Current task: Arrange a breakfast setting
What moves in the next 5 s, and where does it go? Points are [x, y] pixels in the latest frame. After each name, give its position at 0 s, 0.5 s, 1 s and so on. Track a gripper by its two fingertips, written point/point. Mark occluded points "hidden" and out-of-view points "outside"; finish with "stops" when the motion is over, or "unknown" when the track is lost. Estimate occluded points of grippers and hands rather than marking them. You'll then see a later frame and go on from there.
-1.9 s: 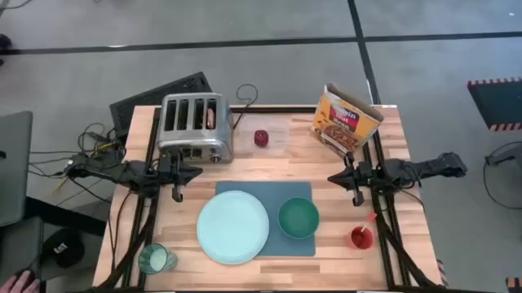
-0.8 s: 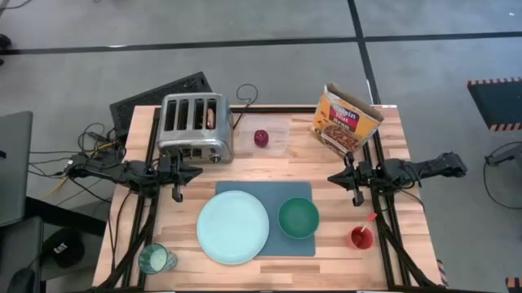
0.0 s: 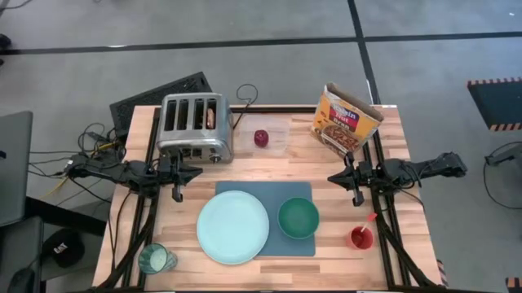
light blue plate: [232, 227] [232, 227] [232, 227] [232, 227] [232, 227] [232, 227] [233, 225] [235, 221] stops
robot's left gripper: [203, 171]/[203, 171] [203, 171]/[203, 171] [201, 168]/[201, 168] [204, 162]/[204, 162] [230, 165]/[231, 166] [255, 173]/[256, 176] [235, 213]/[236, 220] [237, 205]/[238, 212] [258, 199]/[258, 207] [277, 190]/[279, 197] [284, 190]/[287, 198]

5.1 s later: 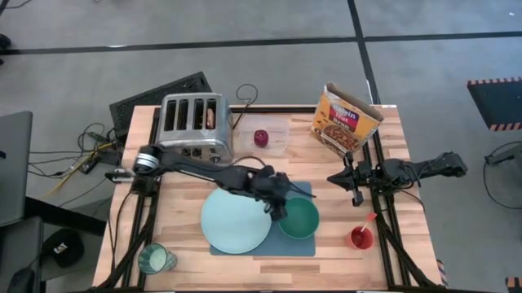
green bowl: [299, 218] [299, 218] [291, 223] [292, 209] [293, 203] stops
robot's left gripper: [284, 191]/[286, 199] [283, 198]/[286, 205] [287, 203]/[287, 203] [287, 187]/[287, 187] [288, 180]/[288, 180] [288, 179]/[289, 183] [287, 181]/[287, 187] [277, 183]/[276, 190] [265, 178]/[266, 185] stops
robot's right gripper: [327, 180]/[327, 179] [326, 181]/[326, 180] [325, 182]/[325, 181] [326, 181]/[326, 180] [326, 180]/[326, 180] [326, 180]/[326, 179] [329, 180]/[328, 172] [349, 150]/[352, 136] [375, 124]/[380, 112] [376, 125]/[386, 115] [370, 132]/[380, 122]

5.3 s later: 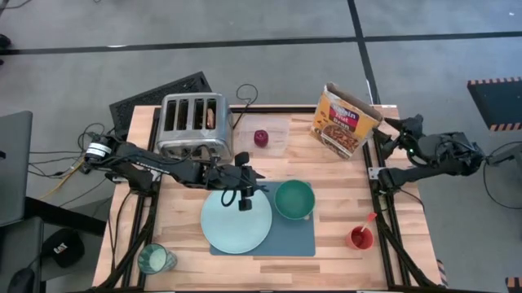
yellow cereal box: [346, 120] [346, 120] [346, 120] [343, 120] [335, 115] [328, 113] [323, 115] [319, 116] [309, 127] [298, 140] [280, 154]
robot's left gripper: [265, 178]/[265, 185] [265, 178]/[265, 185] [265, 178]/[266, 185] [265, 178]/[266, 185] [265, 178]/[265, 185] [265, 178]/[265, 185] [265, 176]/[266, 183] [266, 169]/[269, 189] [269, 180]/[269, 201] [250, 167]/[253, 187] [250, 162]/[251, 184]
robot's right gripper: [372, 129]/[383, 119] [366, 128]/[379, 118] [361, 129]/[375, 119] [353, 126]/[365, 116] [339, 126]/[350, 116] [338, 122]/[340, 119] [339, 117]/[339, 117] [338, 124]/[338, 124] [334, 135]/[334, 134] [328, 145]/[328, 145] [306, 158]/[306, 157]

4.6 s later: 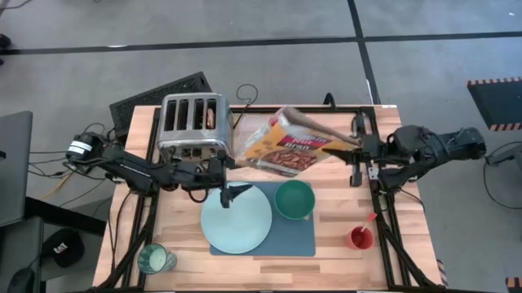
yellow cereal box: [295, 143] [276, 157] [270, 156] [268, 157] [263, 161] [257, 175] [256, 187] [259, 187] [263, 188] [265, 185] [266, 183]
robot's left gripper: [250, 165]/[253, 185] [249, 161]/[250, 183] [245, 166]/[246, 180] [244, 167]/[244, 177] [233, 167]/[233, 177] [228, 181]/[227, 190] [219, 181]/[219, 190] [220, 181]/[220, 190] [223, 180]/[223, 190] [228, 177]/[228, 187] [228, 175]/[228, 184]
robot's right gripper: [323, 148]/[323, 148] [304, 159]/[304, 158] [298, 161]/[298, 160] [305, 166]/[304, 153] [339, 164]/[337, 146] [337, 171]/[335, 154] stops

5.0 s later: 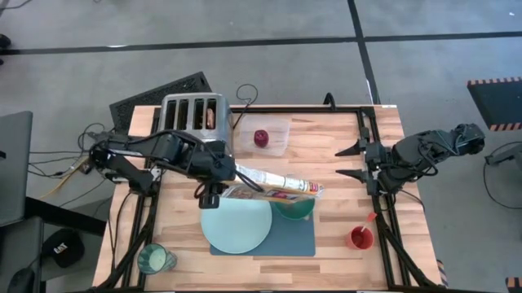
yellow cereal box: [266, 183] [273, 178] [281, 181] [279, 177] [279, 184] [279, 180] [279, 178] [278, 179] [278, 178] [278, 185] [278, 179]
robot's left gripper: [228, 175]/[228, 184] [235, 170]/[234, 180] [242, 172]/[241, 181] stops

